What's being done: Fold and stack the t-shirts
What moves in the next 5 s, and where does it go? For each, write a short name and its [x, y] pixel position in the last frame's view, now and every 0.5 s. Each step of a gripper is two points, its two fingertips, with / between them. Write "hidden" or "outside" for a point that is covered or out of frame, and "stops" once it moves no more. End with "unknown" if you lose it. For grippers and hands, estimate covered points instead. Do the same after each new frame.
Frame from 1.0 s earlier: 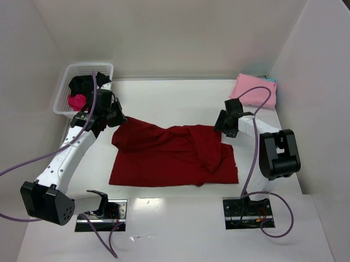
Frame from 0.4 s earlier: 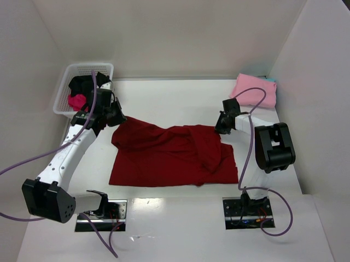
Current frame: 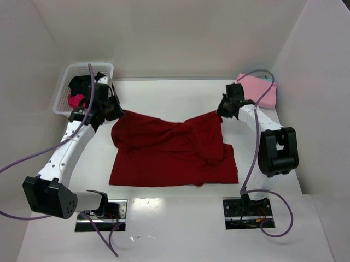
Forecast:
dark red t-shirt: [172, 151] [179, 117] [185, 75] [183, 71] [182, 72] [182, 105] [172, 147] [174, 139] [175, 131] stops
robot's left gripper: [123, 111]/[123, 111] [109, 70]/[109, 70] [88, 37]/[88, 37] [79, 34]/[79, 34] [58, 38]/[58, 38] [21, 59]/[21, 59] [96, 88]/[96, 88] [108, 96]/[108, 96] [113, 80]/[113, 80] [112, 77]/[112, 77] [115, 78]/[115, 78]
robot's right gripper: [218, 112]/[218, 112] [239, 56]/[239, 56] [262, 16]/[262, 16] [273, 5]/[273, 5] [296, 17]/[296, 17] [315, 38]/[315, 38] [246, 86]/[246, 86] [236, 93]/[236, 93] [231, 82]/[231, 82] [227, 77]/[227, 77] [225, 76]/[225, 76]

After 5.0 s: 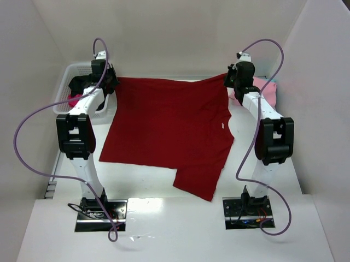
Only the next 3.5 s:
dark red t-shirt: [172, 130] [172, 138] [171, 142] stops
robot's left gripper: [116, 79]/[116, 79] [115, 93]/[115, 93] [113, 100]/[113, 100] [109, 100]/[109, 100] [110, 101]/[110, 101] [111, 108]/[111, 108] [109, 119]/[113, 118] [104, 112]/[118, 109]
robot's right gripper: [225, 78]/[225, 78] [226, 94]/[226, 94] [223, 106]/[223, 106] [224, 113]/[224, 113] [225, 115]/[225, 115] [224, 122]/[224, 122] [223, 127]/[223, 127] [216, 124]/[228, 126]

